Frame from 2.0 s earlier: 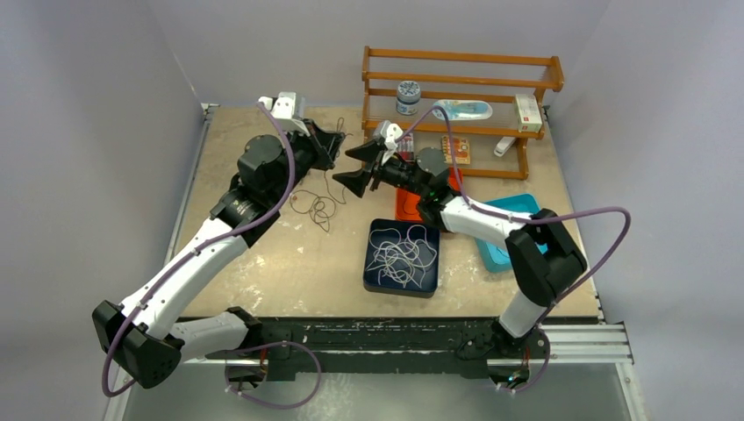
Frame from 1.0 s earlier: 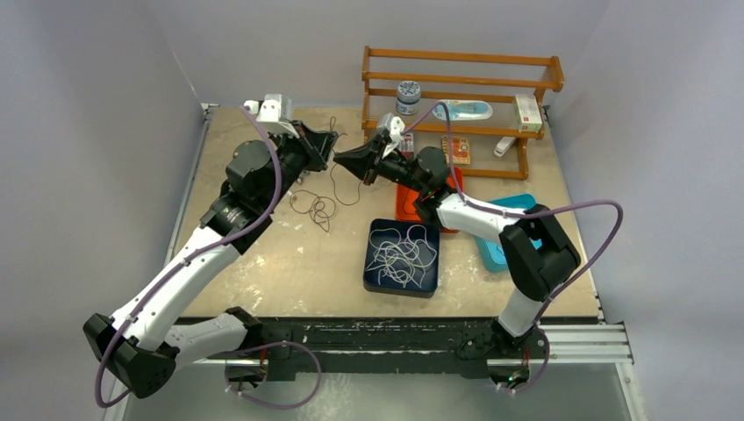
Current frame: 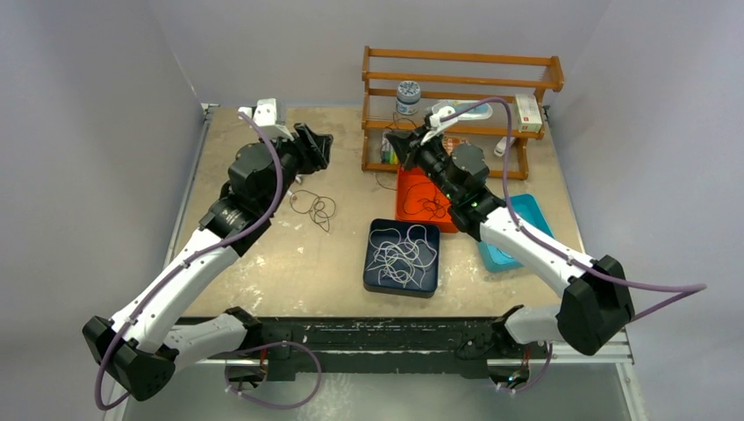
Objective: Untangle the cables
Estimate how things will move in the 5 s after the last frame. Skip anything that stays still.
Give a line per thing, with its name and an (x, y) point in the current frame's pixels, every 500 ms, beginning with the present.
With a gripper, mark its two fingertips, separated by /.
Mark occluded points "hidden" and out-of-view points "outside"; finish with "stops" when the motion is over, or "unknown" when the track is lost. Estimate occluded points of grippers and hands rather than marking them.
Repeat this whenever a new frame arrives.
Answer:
thin black cable: (398, 160) (420, 190) (424, 199) stops
robot's left gripper: (310, 136)/(330, 135) (315, 142)/(335, 141) (317, 143)/(337, 142) (318, 144)/(338, 143) (319, 145)/(339, 144) (322, 150)/(341, 149) (305, 189)/(323, 186) (307, 209)/(327, 204) (312, 217)/(330, 210) (321, 212)/(325, 211) (317, 198)/(318, 198)
robot's right gripper: (388, 133)/(388, 133) (410, 147)/(410, 147) (422, 161)/(422, 161) (420, 178)/(420, 178) (416, 188)/(425, 188) (425, 170)/(439, 170) (413, 169)/(427, 165) (411, 171)/(425, 167) (422, 173)/(437, 169) stops

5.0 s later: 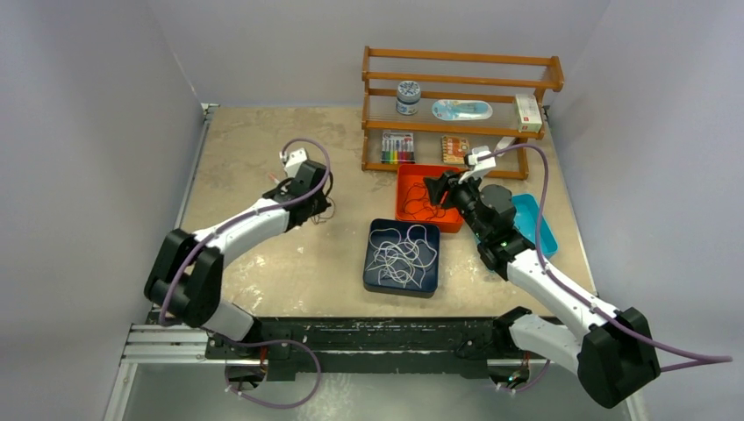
thin brown cable: (319, 208) (318, 173) (311, 148) (309, 142) (310, 143) (312, 145) (336, 143) (394, 137) (426, 163) (431, 201) (429, 201)
robot's left gripper: (317, 203)/(319, 202) (303, 139)/(305, 138) (312, 124)/(314, 124) (310, 112)/(312, 111) (299, 109)/(301, 109) (304, 110)/(305, 110) (304, 110)/(306, 110) (345, 120)/(346, 120) (413, 173)/(414, 174) (422, 189)/(425, 189) (400, 175)/(412, 176)
robot's right gripper: (424, 177)/(440, 173) (385, 177)/(400, 159) (335, 166)/(347, 142) (331, 170)/(334, 166) (342, 169)/(349, 155) (319, 162)/(326, 144) (329, 158)/(329, 158) (400, 133)/(400, 133) (443, 165)/(443, 165) (439, 183)/(439, 183) (433, 190)/(433, 190)

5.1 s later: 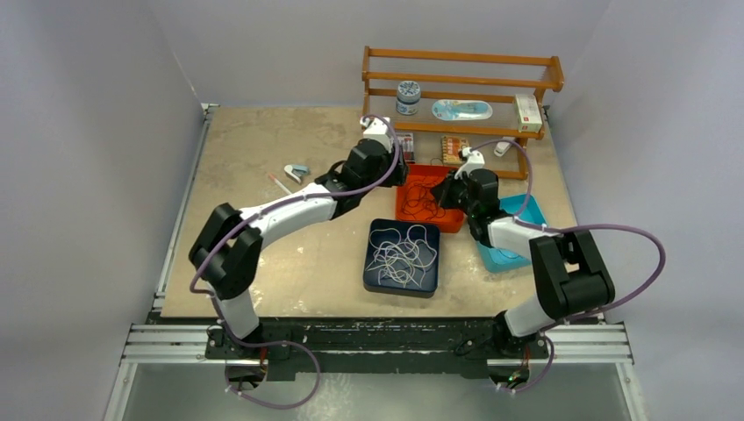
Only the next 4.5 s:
robot's left gripper: (392, 167)/(408, 169) (376, 165)/(394, 166) (372, 164)/(390, 165) (368, 166)/(386, 167) (364, 166)/(382, 166) (362, 168)/(380, 168) (363, 172)/(381, 172) (361, 170)/(380, 171) (347, 162)/(369, 161) (266, 158)/(294, 147)
robot's right gripper: (432, 189)/(432, 189) (427, 189)/(437, 189) (437, 164)/(451, 163) (419, 161)/(435, 161) (420, 165)/(421, 165) (422, 190)/(422, 190) (417, 204)/(418, 204) (419, 177)/(432, 175) (423, 169)/(438, 166) (455, 138)/(486, 131)

